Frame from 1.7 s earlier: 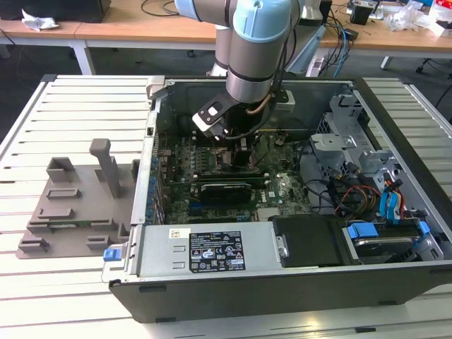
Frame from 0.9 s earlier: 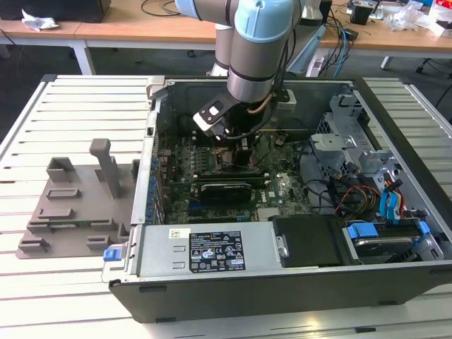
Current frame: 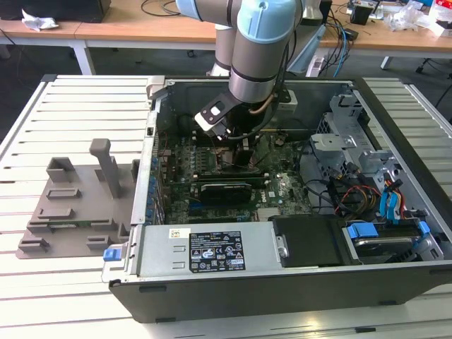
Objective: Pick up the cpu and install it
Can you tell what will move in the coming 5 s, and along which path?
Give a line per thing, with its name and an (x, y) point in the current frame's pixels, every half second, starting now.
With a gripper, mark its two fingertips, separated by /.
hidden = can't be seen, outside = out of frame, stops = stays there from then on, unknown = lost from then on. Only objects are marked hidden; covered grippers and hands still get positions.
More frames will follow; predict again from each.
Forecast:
gripper: (236, 168)/(234, 151) (236, 167)/(234, 152) (236, 168)/(234, 151) (236, 166)/(234, 149) (236, 161)/(234, 149) (235, 156)/(234, 154) (234, 157)/(234, 157) (235, 158)/(235, 158) (237, 147)/(237, 147) (238, 138)/(238, 137) (239, 131)/(239, 131)

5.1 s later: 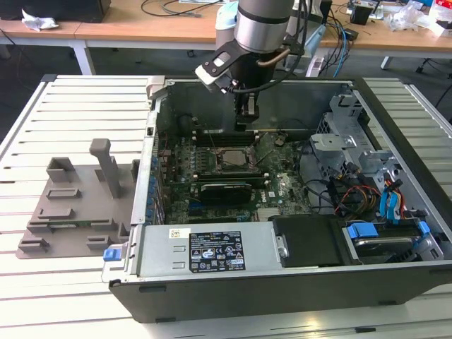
gripper: (239, 130)/(239, 130) (239, 129)/(239, 129) (239, 129)/(239, 129) (245, 129)/(245, 128) (251, 129)/(251, 128) (264, 128)/(264, 128) (266, 128)/(266, 128) (268, 128)/(268, 128) (272, 130)/(272, 130) (279, 133)/(279, 133) (279, 139)/(279, 139)

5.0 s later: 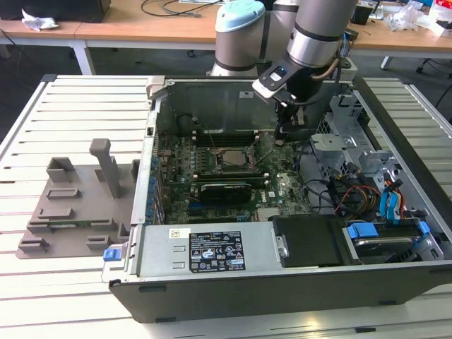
metal CPU socket retention frame: (262, 149) (262, 149) (261, 149) (260, 148) (258, 148) (256, 148) (254, 148) (252, 148) (248, 149) (241, 154) (235, 157)
gripper: (279, 139)/(279, 139) (278, 143)/(278, 143) (275, 143)/(275, 143) (271, 143)/(271, 143) (269, 143)/(269, 143) (267, 143)/(267, 143) (264, 143)/(264, 143) (261, 143)/(261, 143) (258, 143)/(258, 143) (256, 143)/(256, 143) (254, 144)/(254, 144)

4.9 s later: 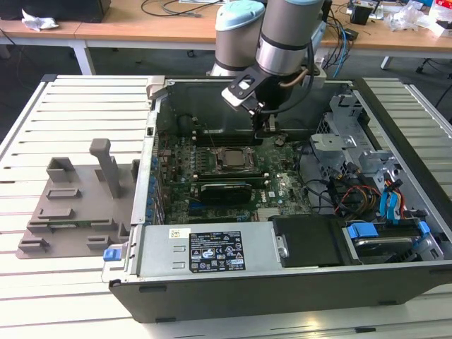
gripper: (255, 144)/(255, 144) (252, 145)/(252, 144) (249, 145)/(249, 145) (247, 146)/(247, 146) (245, 147)/(245, 147) (242, 148)/(242, 148) (236, 152)/(236, 151) (229, 155)/(229, 155) (225, 158)/(225, 157) (229, 158)/(229, 158) (234, 156)/(234, 156)

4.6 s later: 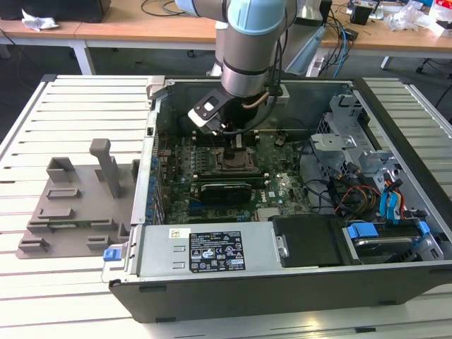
gripper: (230, 158)/(230, 157) (234, 155)/(234, 155) (235, 152)/(235, 152) (236, 149)/(235, 148) (236, 148)/(236, 147) (236, 147)/(236, 146) (236, 145)/(236, 145) (236, 142)/(236, 141) stops

